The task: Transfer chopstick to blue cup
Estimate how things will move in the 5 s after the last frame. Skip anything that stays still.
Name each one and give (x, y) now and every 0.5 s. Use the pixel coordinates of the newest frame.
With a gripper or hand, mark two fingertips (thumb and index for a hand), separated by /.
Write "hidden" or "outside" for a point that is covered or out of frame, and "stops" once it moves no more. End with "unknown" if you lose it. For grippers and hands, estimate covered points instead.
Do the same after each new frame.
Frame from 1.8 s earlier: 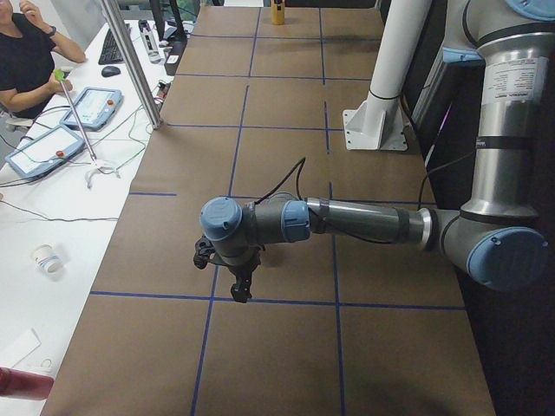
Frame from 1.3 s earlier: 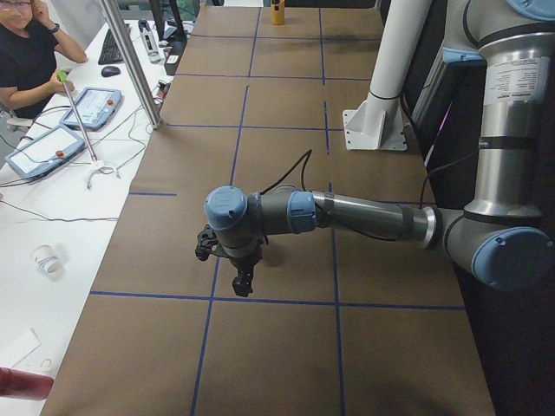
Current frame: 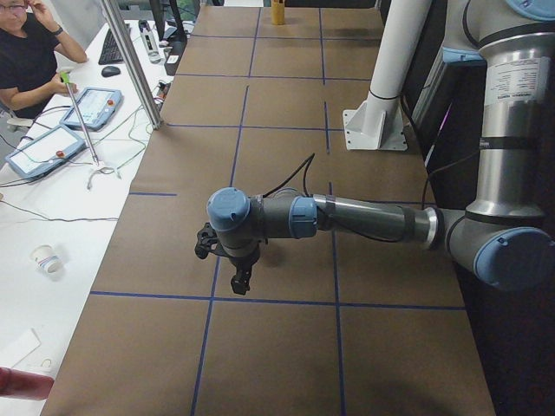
blue cup: hidden hidden (251, 228) (251, 228) (251, 228) (252, 195) (254, 156) (257, 126) (261, 119) (264, 115) (265, 116)
left gripper: (238, 294)/(243, 288) (242, 272)/(245, 264) (244, 252)/(248, 241) (239, 247)/(242, 236) (238, 245)/(241, 234) (243, 208)/(246, 199) (249, 165)/(251, 157) (255, 132)/(256, 125) (260, 123)/(261, 117) (264, 118)/(265, 112) (267, 119)/(268, 112)
hand on the left: (68, 81)/(75, 86) (68, 81)/(76, 86) (68, 81)/(76, 86) (68, 81)/(76, 86) (68, 81)/(77, 87) (64, 63)/(74, 67) (60, 41)/(69, 43) (57, 26)/(66, 27) stops
hand on the right: (31, 9)/(25, 2) (29, 10)/(24, 2) (28, 10)/(23, 3) (29, 10)/(23, 2) (37, 14)/(31, 4) (44, 18)/(39, 10) (50, 23)/(46, 16) (55, 26)/(51, 21) stops

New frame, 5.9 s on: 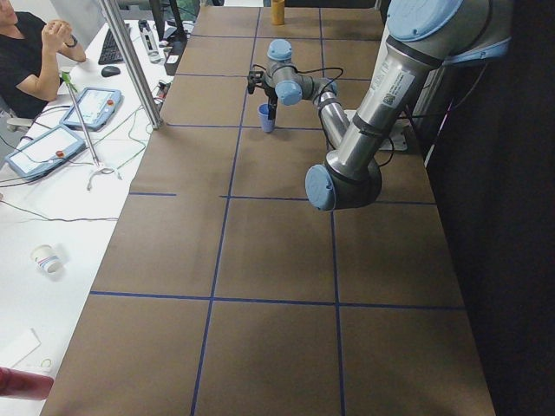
pink chopstick: hidden hidden hidden hidden hidden hidden (265, 9) (262, 22) (257, 44) (254, 58) hidden

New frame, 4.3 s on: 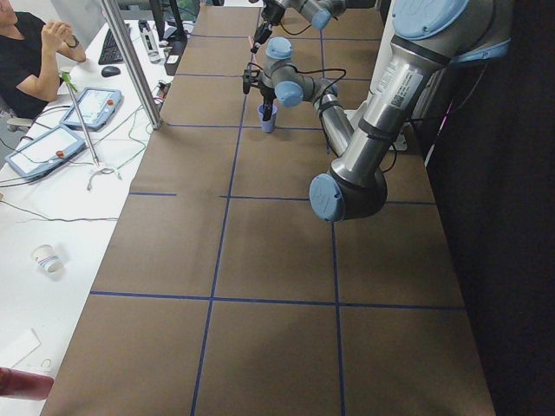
pink chopstick: (254, 58) hidden hidden hidden hidden hidden (261, 101) stops
left gripper: (266, 121)/(268, 114) (266, 122)/(268, 115) (266, 122)/(268, 115) (262, 138)/(264, 131) (252, 169)/(255, 163) (243, 201)/(246, 194) (237, 233)/(241, 226) (237, 265)/(241, 258) (258, 291)/(262, 285) (266, 300)/(269, 294) (262, 301)/(266, 294)
right gripper: (251, 51)/(255, 53) (256, 60)/(259, 62) (260, 69)/(264, 71) (262, 64)/(265, 65) (261, 43)/(264, 44) (259, 22)/(262, 23) (258, 10)/(261, 10) outside outside outside outside

